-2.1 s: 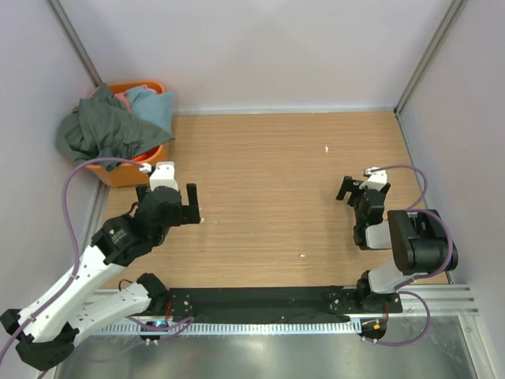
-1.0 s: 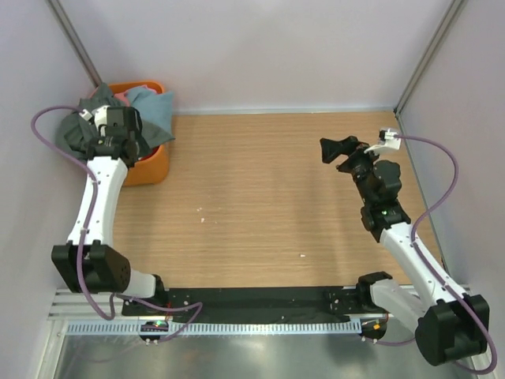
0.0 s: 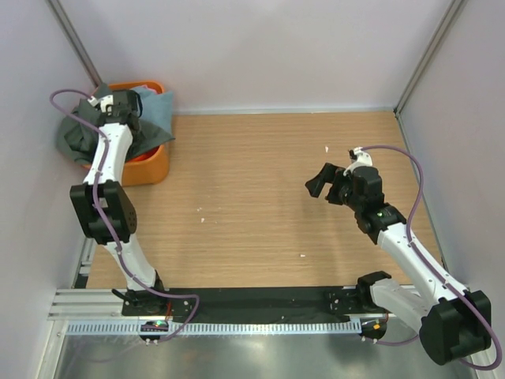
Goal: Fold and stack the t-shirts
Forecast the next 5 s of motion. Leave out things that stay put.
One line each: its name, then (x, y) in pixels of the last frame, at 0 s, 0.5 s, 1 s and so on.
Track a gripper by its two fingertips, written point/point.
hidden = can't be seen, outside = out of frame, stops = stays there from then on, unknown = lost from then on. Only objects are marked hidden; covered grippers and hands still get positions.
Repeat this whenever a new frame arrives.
dark grey-green t-shirt: (109, 130) (111, 129) (156, 138) (182, 149) (178, 160) (178, 160) (178, 160) (187, 155) (223, 150) (267, 162) (267, 162)
robot's left gripper: (116, 153)/(132, 145) (128, 144)/(128, 144) (201, 80)/(201, 80) (273, 155)/(302, 165) (166, 176)/(201, 176) (149, 210)/(182, 207) (149, 209)/(183, 207) (149, 209)/(182, 206) (153, 208)/(186, 205) (183, 205)/(214, 201) (200, 178)/(223, 170)
robot's right gripper: (307, 184)/(330, 188) (308, 184)/(331, 189) (340, 146)/(369, 156) (359, 154)/(388, 168) (270, 192)/(294, 196) (248, 185)/(265, 187) (242, 191)/(248, 191) (262, 188)/(263, 188) (347, 179)/(347, 179) (350, 190)/(351, 190) (334, 197)/(334, 197)

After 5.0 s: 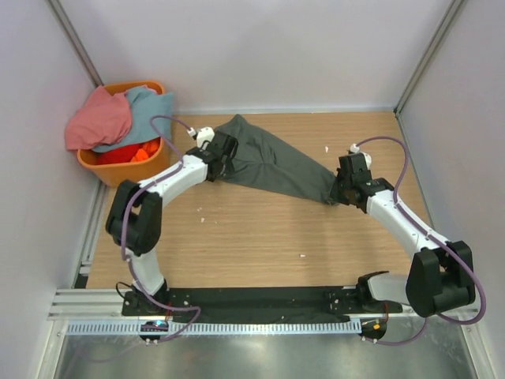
dark grey-green t-shirt: (267, 162) (267, 162) (267, 162) (251, 176) (259, 195) stops
robot's left gripper: (201, 177)/(223, 170) (207, 168)/(219, 164) (217, 165)/(217, 165) (173, 164)/(191, 156) (168, 210)/(190, 201) (235, 190)/(254, 186) (277, 173)/(295, 172) (264, 173)/(278, 170) (235, 166)/(253, 157) (224, 147)/(252, 141) (232, 175)/(254, 174)
robot's right gripper: (333, 197)/(333, 197) (332, 196)/(332, 196) (334, 192)/(334, 192) (357, 168)/(357, 168) (358, 191)/(358, 191) (342, 198)/(342, 198) (337, 202)/(337, 202) (334, 200)/(334, 200) stops

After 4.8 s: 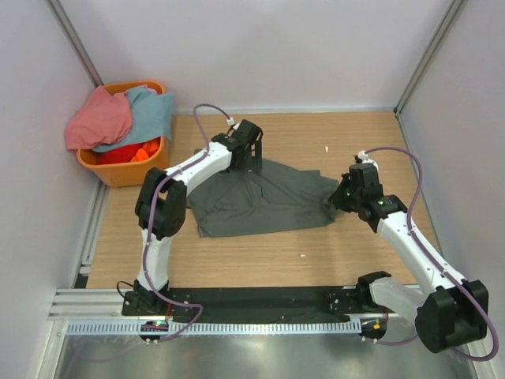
dark grey-green t-shirt: (259, 195) (259, 195) (259, 195) (257, 195) (257, 194) (260, 178) (265, 184) (269, 201) (276, 201) (279, 197) (279, 197)
robot's left gripper: (231, 171)/(255, 170) (234, 179)/(254, 179) (243, 178)/(249, 179) (233, 178)/(240, 178) (234, 179)/(234, 179) (213, 156)/(213, 156) (131, 149)/(131, 149) (138, 116)/(138, 116) (206, 71)/(222, 73) (205, 118)/(232, 118) (200, 173)/(225, 170)
robot's right gripper: (331, 199)/(331, 199) (331, 202)/(331, 202) (331, 203)/(331, 203) (332, 204)/(332, 204) (333, 204)/(333, 204) (345, 179)/(345, 179) (409, 163)/(409, 164) (423, 133)/(423, 133) (363, 122)/(368, 123) (347, 120)/(374, 127) (332, 160)/(354, 171)

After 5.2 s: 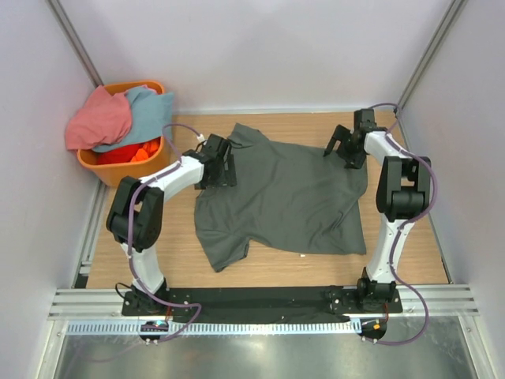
dark grey-green t-shirt: (279, 197) (278, 190) (270, 182) (269, 182) (269, 182) (269, 182) (269, 182) (268, 183) (267, 185) stops
robot's left gripper: (207, 187)/(231, 184) (200, 194)/(223, 188) (193, 185)/(216, 179) (190, 206)/(218, 200) (192, 252)/(217, 245) (211, 249)/(225, 244) (216, 247)/(216, 247) (210, 248)/(210, 248) (208, 247)/(208, 247) (202, 241)/(202, 241) (203, 227)/(204, 227)
robot's right gripper: (325, 156)/(345, 167) (313, 134)/(331, 144) (304, 127)/(323, 135) (325, 128)/(352, 137) (323, 194)/(346, 204) (324, 198)/(347, 209) (338, 214)/(357, 231) (349, 227)/(357, 236) (352, 230)/(353, 231) (355, 219)/(356, 220) (357, 210)/(357, 210)

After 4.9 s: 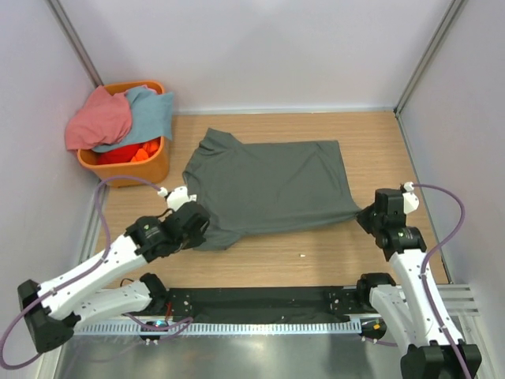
dark grey-green t-shirt: (264, 189) (264, 178) (264, 177) (264, 176) (264, 176) (264, 176) (264, 176) (274, 179) (278, 186) stops
robot's left gripper: (199, 236)/(199, 236) (203, 193)/(203, 193) (206, 172)/(207, 172) (198, 165)/(208, 164) (178, 195)/(197, 189) (181, 211)/(198, 203) (190, 207)/(192, 206) (191, 206)/(191, 206) (181, 225)/(197, 217) (195, 222)/(208, 217) (198, 224)/(209, 219)
robot's right gripper: (359, 215)/(359, 215) (354, 187)/(354, 187) (349, 169)/(349, 169) (335, 150)/(349, 161) (342, 165)/(363, 180) (347, 194)/(361, 206) (351, 199)/(351, 199) (371, 207)/(371, 207) (367, 203)/(386, 220) (290, 175)/(308, 179) (234, 199)/(248, 196)

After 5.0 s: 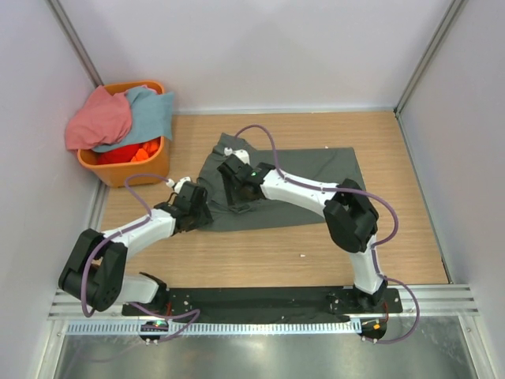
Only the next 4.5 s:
robot's right gripper: (233, 201)/(247, 198) (234, 210)/(245, 206) (239, 195)/(239, 195) (251, 173)/(270, 170) (227, 196)/(242, 191) (229, 197)/(240, 193) (236, 197)/(236, 197) (243, 179)/(243, 179) (264, 178)/(284, 174) (341, 190)/(359, 197)

